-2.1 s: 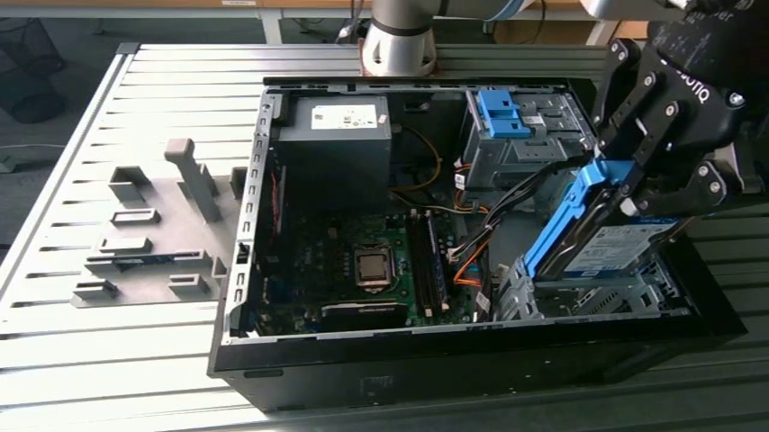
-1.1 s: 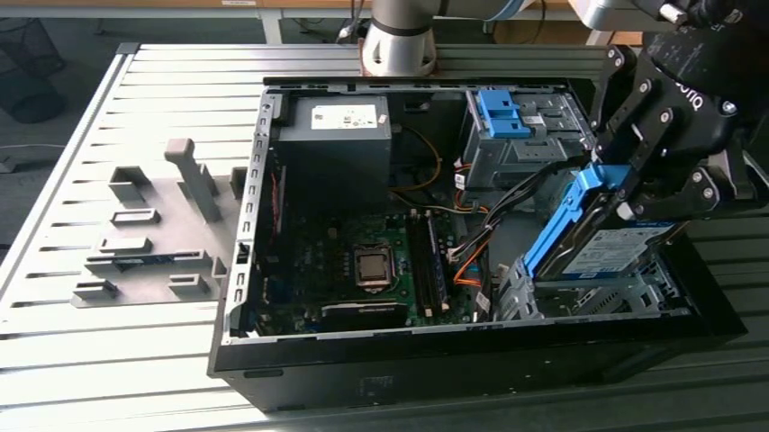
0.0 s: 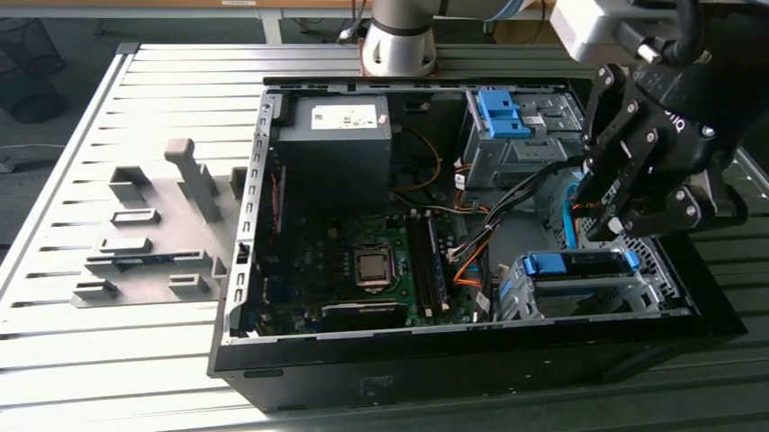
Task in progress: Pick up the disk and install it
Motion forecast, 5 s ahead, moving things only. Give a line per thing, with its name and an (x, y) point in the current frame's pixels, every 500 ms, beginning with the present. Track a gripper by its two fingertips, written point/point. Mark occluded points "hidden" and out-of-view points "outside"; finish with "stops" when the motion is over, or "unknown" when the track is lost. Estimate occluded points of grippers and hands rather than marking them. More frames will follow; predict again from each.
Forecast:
black robot gripper: (594, 238)/(577, 199) (582, 234)/(573, 215) (576, 236)/(571, 225) (574, 238)/(569, 230) (573, 239)/(569, 231) (572, 240)/(568, 232) (571, 241)/(567, 233) stops

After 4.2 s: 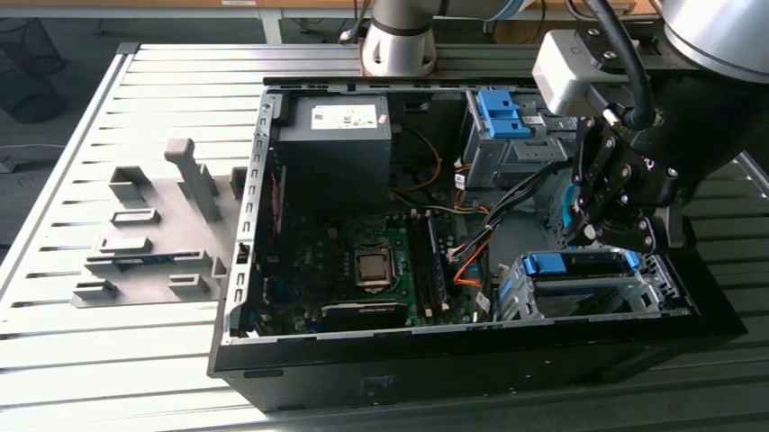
black robot gripper: (570, 244)/(565, 236) (569, 245)/(564, 238) (568, 246)/(563, 239) (567, 247)/(562, 240) (566, 248)/(561, 241) (565, 249)/(560, 242) (567, 250)/(562, 242) (571, 250)/(566, 242) (582, 245)/(577, 238) (595, 240)/(590, 233) (599, 230)/(594, 223)

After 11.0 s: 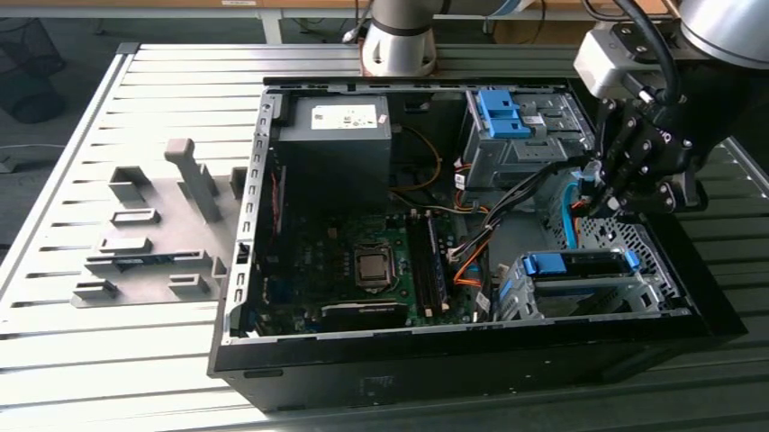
black robot gripper: (591, 217)/(586, 210) (591, 218)/(586, 211) (592, 219)/(587, 212) (592, 222)/(588, 215) (595, 228)/(591, 221) (597, 233)/(592, 226) (597, 237)/(592, 230) (597, 242)/(592, 234) (597, 246)/(592, 239) (597, 249)/(592, 242) (596, 252)/(591, 245)

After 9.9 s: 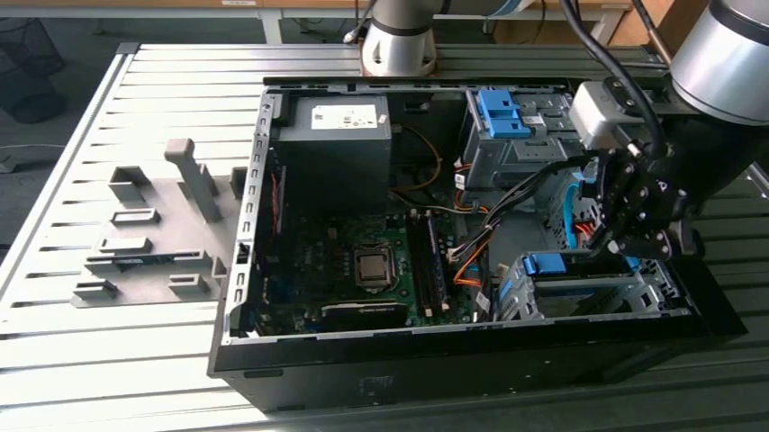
black robot gripper: (592, 259)/(588, 252) (592, 260)/(588, 253) (592, 260)/(588, 253) (594, 258)/(589, 251) (595, 256)/(590, 248) (597, 253)/(592, 246) (598, 250)/(593, 243) (594, 250)/(589, 243) (588, 251)/(583, 244) (582, 251)/(577, 244) (577, 252)/(572, 245)

